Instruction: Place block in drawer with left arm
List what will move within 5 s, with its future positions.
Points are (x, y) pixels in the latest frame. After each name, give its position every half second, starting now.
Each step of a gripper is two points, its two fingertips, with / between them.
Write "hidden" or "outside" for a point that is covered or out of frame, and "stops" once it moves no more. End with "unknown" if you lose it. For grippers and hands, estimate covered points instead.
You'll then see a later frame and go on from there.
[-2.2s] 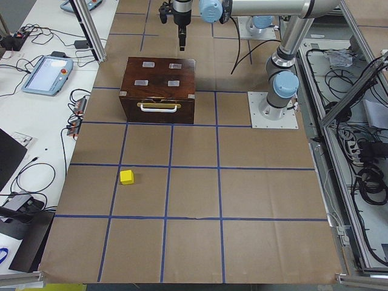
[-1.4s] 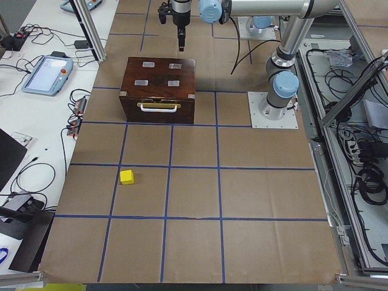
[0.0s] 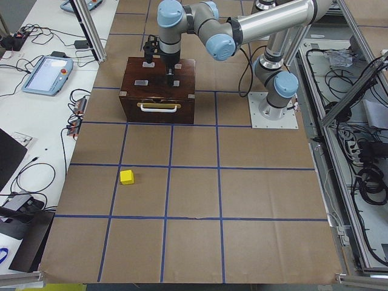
robot's left gripper: (170, 87)/(171, 71) (166, 102)/(168, 85) (159, 110)/(162, 92) (160, 119)/(161, 101) (160, 122)/(161, 104) (161, 125)/(162, 107) (160, 126)/(161, 109) (158, 128)/(160, 110) (157, 129)/(159, 112) (156, 131)/(158, 114) (156, 134)/(157, 117)

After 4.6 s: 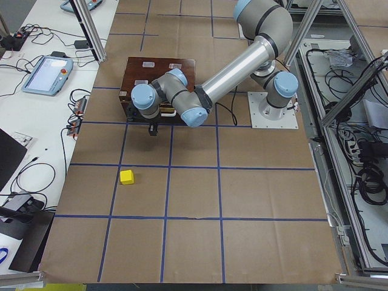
wooden drawer with white handle: (158, 110) (157, 111) (157, 113) (157, 115) stops
robot's left gripper: (156, 131)/(158, 114) (156, 135)/(157, 118) (157, 141)/(159, 123) (157, 146)/(159, 128) (157, 151)/(159, 133) (157, 153)/(160, 135) (157, 154)/(160, 136) (157, 156)/(160, 138) (156, 165)/(160, 146) (139, 177)/(144, 157) (125, 179)/(130, 159)

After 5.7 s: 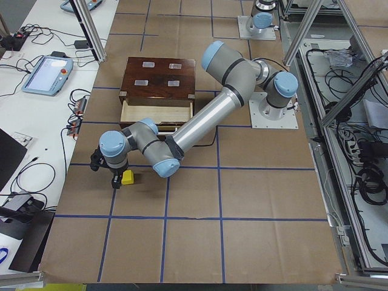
yellow block: (127, 177) (127, 177) (127, 178) (129, 174) (138, 154) (158, 132) (163, 114) (161, 113) (160, 113) stops
robot's left gripper: (119, 184)/(124, 166) (123, 186)/(127, 168) (128, 187)/(131, 174) (127, 182)/(130, 171) (136, 162)/(139, 151) (158, 139)/(159, 128) (166, 118)/(166, 109) (164, 117)/(164, 108) (160, 120)/(161, 111) (159, 120)/(160, 110) (159, 119)/(160, 106)

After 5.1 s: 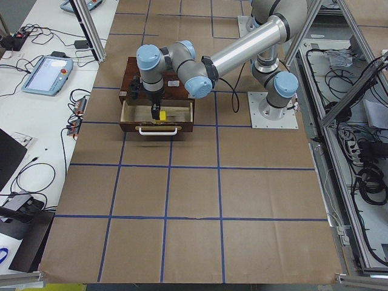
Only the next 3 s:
robot's left gripper: (158, 119)/(159, 103) (159, 112)/(161, 96) (166, 88)/(166, 73) (174, 63)/(172, 49) (177, 52)/(176, 39) (180, 51)/(179, 39) (181, 51)/(180, 39)

